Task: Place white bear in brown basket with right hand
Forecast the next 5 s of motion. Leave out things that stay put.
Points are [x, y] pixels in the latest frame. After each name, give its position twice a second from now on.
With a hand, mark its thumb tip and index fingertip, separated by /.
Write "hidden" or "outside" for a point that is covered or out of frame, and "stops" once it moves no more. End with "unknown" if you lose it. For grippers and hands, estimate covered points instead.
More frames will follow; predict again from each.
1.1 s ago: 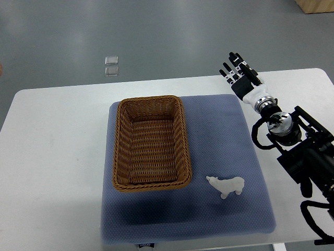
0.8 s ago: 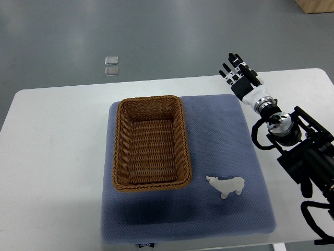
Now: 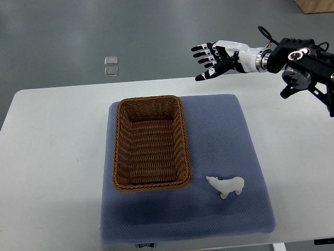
white toy bear: [226, 187] [226, 187] [226, 187] [226, 187] [226, 187] [227, 185] [229, 181] [236, 165] [250, 110] [224, 98] [179, 121]
right robot hand: [197, 79]/[192, 50] [244, 130]/[214, 107] [255, 159]/[222, 131] [248, 174]/[218, 144] [241, 188]/[215, 158] [236, 194]/[214, 166] [235, 187]/[219, 168] [239, 169]/[228, 156] [255, 114]/[242, 102] [228, 102]/[215, 90] [181, 124]/[170, 113]

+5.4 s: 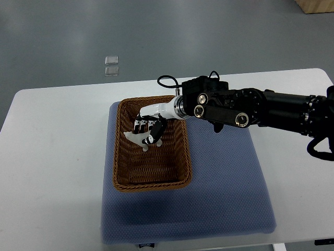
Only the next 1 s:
right robot hand: [144, 142]/[135, 132] [148, 143]/[137, 128] [158, 107]/[144, 79]

